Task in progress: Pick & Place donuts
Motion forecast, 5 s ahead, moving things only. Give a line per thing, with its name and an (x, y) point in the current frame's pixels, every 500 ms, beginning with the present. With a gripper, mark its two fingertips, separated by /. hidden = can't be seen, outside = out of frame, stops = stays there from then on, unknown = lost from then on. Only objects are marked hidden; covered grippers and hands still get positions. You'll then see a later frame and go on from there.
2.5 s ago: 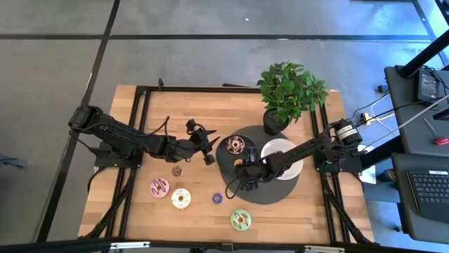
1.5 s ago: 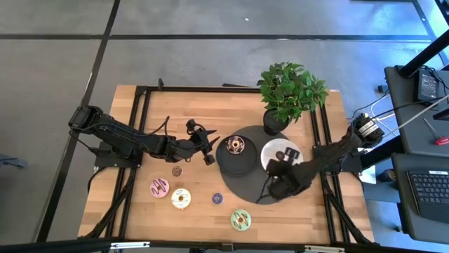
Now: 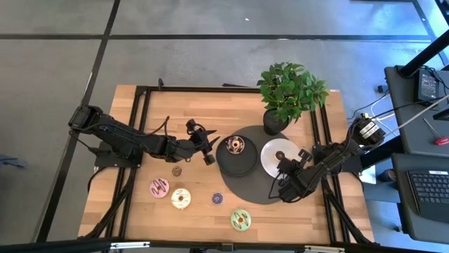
small blue donut: (217, 199) (217, 199) (217, 199) (217, 199) (217, 199) (217, 199) (218, 199) (218, 199) (225, 188) (235, 167) (235, 160)
robot's left gripper: (217, 131)/(220, 136) (217, 131)/(220, 136) (219, 149)/(220, 154) (218, 169)/(217, 175) (221, 181)/(218, 189) (219, 189)/(217, 196) (219, 192)/(217, 199) (219, 194)/(218, 198) (225, 193)/(225, 194) (234, 161)/(234, 161) (234, 158)/(234, 158)
robot's right gripper: (289, 163)/(289, 163) (288, 165)/(291, 161) (270, 176)/(272, 170) (248, 191)/(247, 184) (246, 187)/(246, 180) (246, 187)/(246, 180) (246, 187)/(246, 180) (246, 187)/(246, 180) (246, 186)/(246, 180) (240, 170)/(241, 164) (237, 163)/(239, 156)

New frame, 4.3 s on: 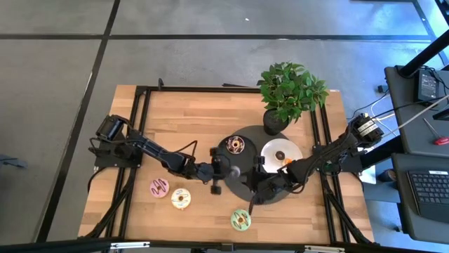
small blue donut: (234, 171) (235, 160) (235, 161) (236, 161) (236, 161) (244, 161) (268, 164) (278, 166) stops
robot's left gripper: (233, 169)/(233, 170) (234, 159)/(234, 159) (235, 158)/(235, 158) (235, 158)/(235, 158) (234, 157)/(235, 160) (233, 157)/(235, 163) stops
robot's right gripper: (241, 181)/(241, 175) (238, 164)/(240, 157) (237, 161)/(239, 155) (238, 160)/(238, 159) (238, 159)/(238, 159) (247, 160)/(247, 160) (272, 161)/(272, 161) (279, 166)/(279, 166) (279, 164)/(279, 164) (278, 163)/(279, 161) (277, 161)/(278, 158)

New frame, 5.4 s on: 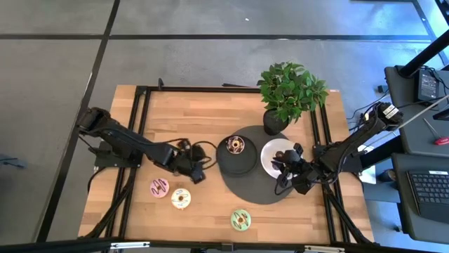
small brown striped donut: (177, 171) hidden hidden hidden (206, 158) (226, 145) (231, 143) stops
robot's left gripper: (201, 156)/(204, 162) (175, 164)/(179, 168) (174, 167)/(177, 170) (175, 168)/(176, 170) (205, 150)/(206, 150) (227, 143)/(227, 143) (230, 141)/(230, 141) stops
robot's right gripper: (271, 161)/(273, 159) (271, 160)/(273, 157) (271, 160)/(273, 158) (271, 160)/(273, 158) (265, 158)/(266, 155) (249, 152)/(253, 144) (238, 155)/(240, 147) (230, 148)/(234, 143) stops

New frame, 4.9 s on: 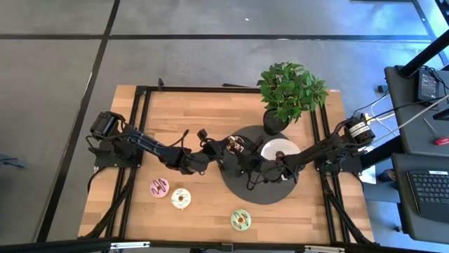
small brown striped donut: (232, 142) (232, 142) (232, 142) (232, 142) (233, 140) (238, 140) (254, 148) (270, 156) (279, 161) stops
robot's left gripper: (230, 140)/(230, 140) (230, 140)/(230, 140) (230, 140)/(230, 141) (230, 140)/(230, 141) (230, 140)/(230, 141) (224, 137)/(228, 143) (226, 144)/(229, 150) stops
robot's right gripper: (231, 147)/(235, 141) (232, 145)/(234, 142) (232, 145)/(234, 143) (235, 143)/(236, 141) (235, 142)/(235, 142) (239, 139)/(239, 139) (262, 147)/(262, 147) (282, 157)/(282, 157) (284, 159)/(284, 159) stops

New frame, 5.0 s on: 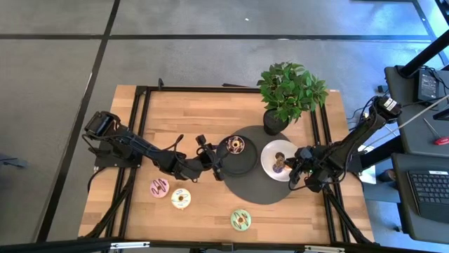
large white donut: (181, 198) (181, 198) (181, 198) (181, 198) (181, 198) (181, 198) (187, 195) (200, 188) (210, 180) (218, 172) (225, 163)
robot's left gripper: (227, 144)/(230, 150) (222, 152)/(224, 159) (193, 186)/(193, 192) (183, 188)/(183, 195) (181, 188)/(180, 195) (182, 189)/(182, 196) (182, 190)/(182, 195) (191, 190)/(191, 190) (218, 158)/(218, 159) (225, 156)/(225, 156) (225, 155)/(225, 156)

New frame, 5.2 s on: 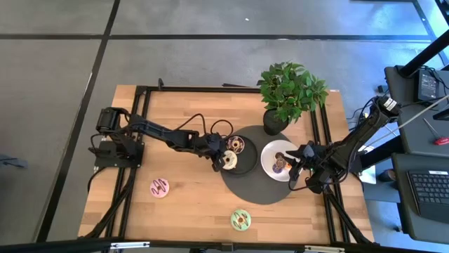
large pink donut: (159, 188) (159, 188) (159, 188) (159, 188) (159, 188) (156, 189) (155, 191) (156, 191) (157, 190) (192, 183) (220, 176)
robot's left gripper: (225, 155)/(225, 156) (225, 155)/(225, 156) (224, 153)/(226, 157) (218, 153)/(219, 158) (173, 172)/(174, 178) (161, 179)/(159, 185) (159, 183)/(155, 189) (162, 184)/(159, 190) (162, 185)/(160, 189) (188, 188)/(188, 188) (225, 164)/(225, 164)

